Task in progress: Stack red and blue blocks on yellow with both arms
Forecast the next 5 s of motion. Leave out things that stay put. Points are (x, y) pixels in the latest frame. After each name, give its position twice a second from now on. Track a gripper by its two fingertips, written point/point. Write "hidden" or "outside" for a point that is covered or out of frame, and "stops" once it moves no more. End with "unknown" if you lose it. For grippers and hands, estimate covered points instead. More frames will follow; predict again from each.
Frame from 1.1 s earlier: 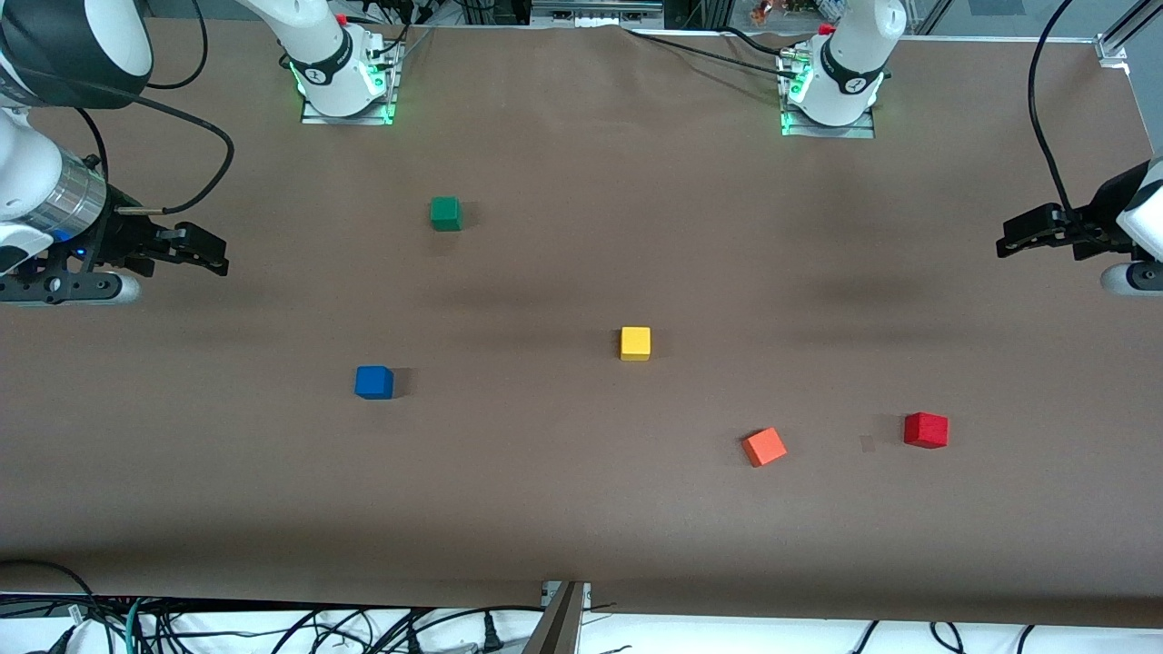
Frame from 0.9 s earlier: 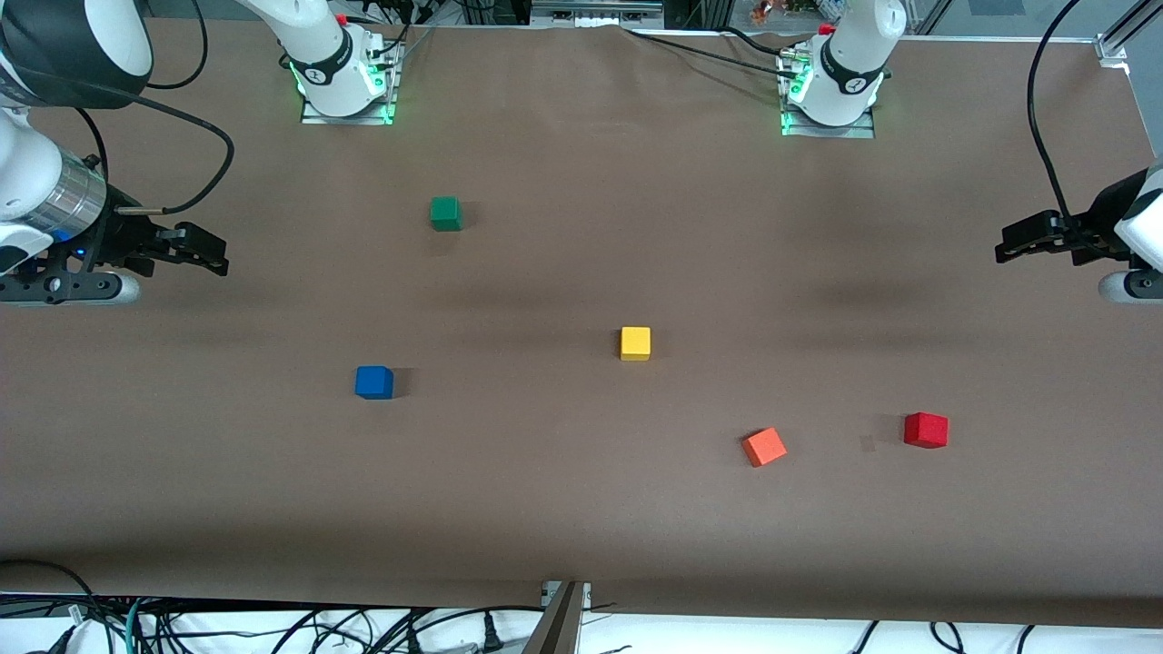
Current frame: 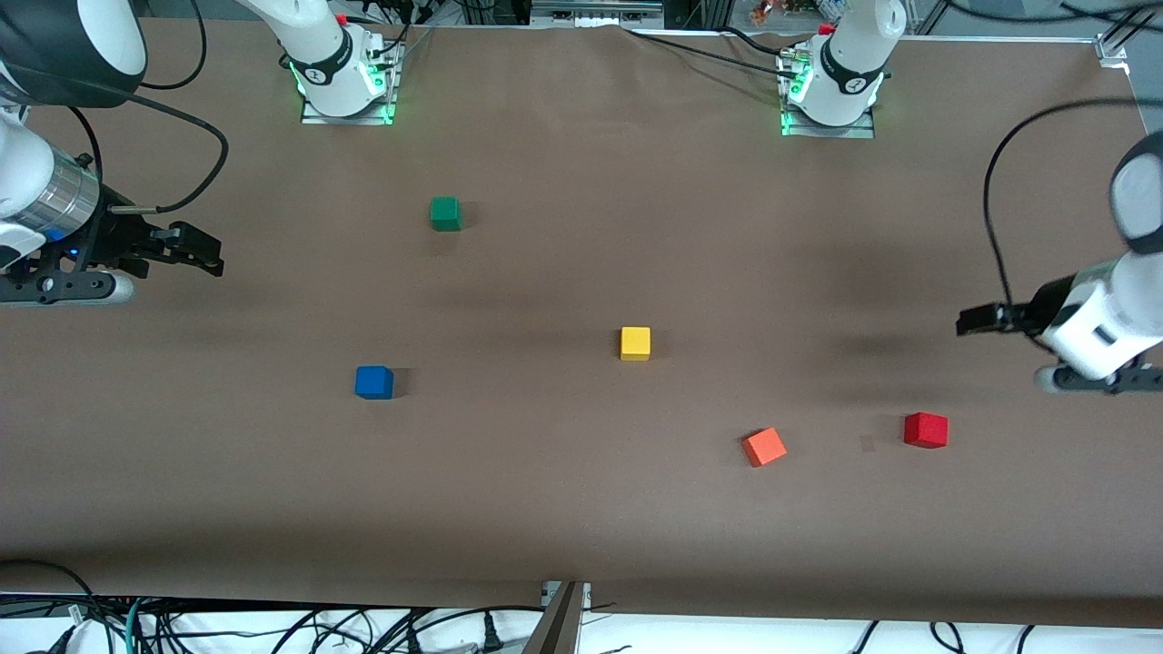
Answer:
red block: (927, 431) (927, 431) (927, 431) (925, 432) (912, 438) hidden hidden (652, 338) (646, 335) (636, 331) (636, 331)
blue block: (374, 381) (374, 381) (374, 381) (374, 381) (372, 380) (352, 366) (331, 353) (339, 347) (351, 347) stops
robot's left gripper: (960, 329)/(1022, 329) (915, 394)/(970, 397) (912, 426)/(963, 432) (910, 430)/(948, 434) (891, 438)/(921, 443) (756, 395)/(788, 398) (654, 342)/(684, 348) (631, 336)/(661, 340) (620, 329)/(649, 333) stops
robot's right gripper: (149, 272)/(217, 271) (220, 296)/(282, 289) (310, 366)/(360, 362) (340, 379)/(383, 377) (349, 383)/(389, 381) (355, 387)/(383, 385) (320, 362)/(351, 358) (317, 348)/(350, 344) (333, 345)/(366, 343) stops

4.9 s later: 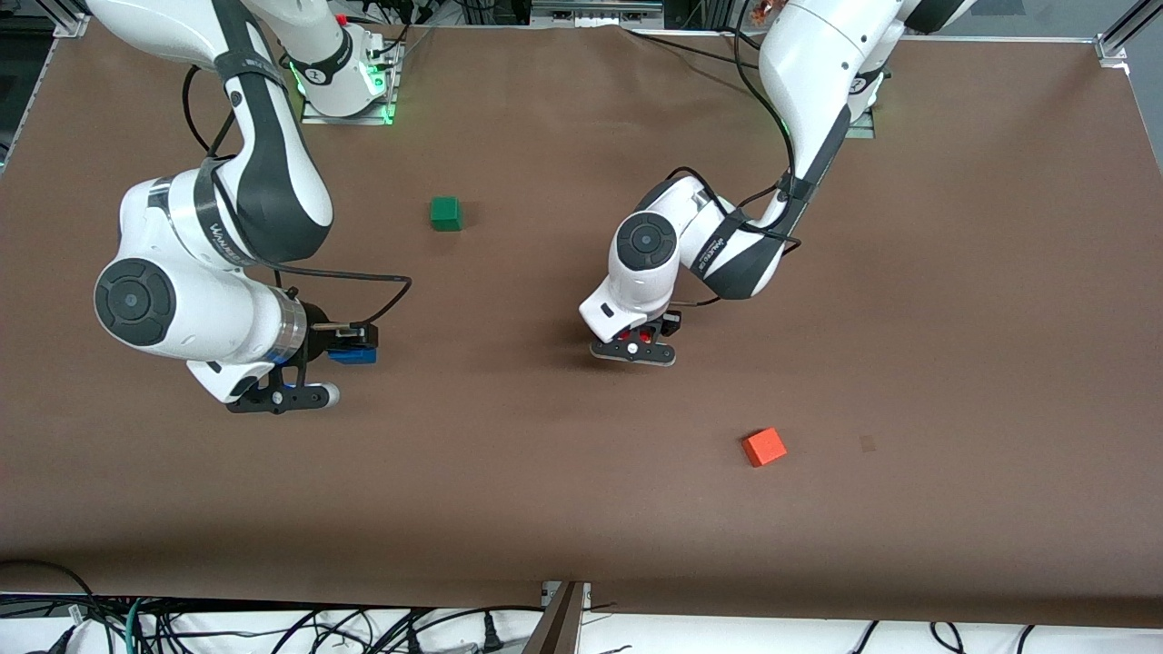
blue block: (354, 347) (365, 344) (418, 337) (540, 321) (618, 309) hidden (634, 313) stops
robot's left gripper: (619, 331)/(648, 334) (610, 335)/(657, 340) (724, 388)/(784, 380) (893, 384)/(961, 377) (1020, 322)/(1092, 322) (994, 284)/(1064, 287) (974, 243)/(1045, 247) (970, 250)/(1038, 254) stops
robot's right gripper: (335, 345)/(368, 343) (342, 343)/(375, 342) (396, 334)/(431, 334) (524, 314)/(557, 321) (607, 307)/(637, 314) (618, 303)/(648, 310) (620, 304)/(650, 311) (622, 309)/(652, 314) (618, 311)/(655, 317) (610, 315)/(654, 322) (501, 337)/(558, 355)

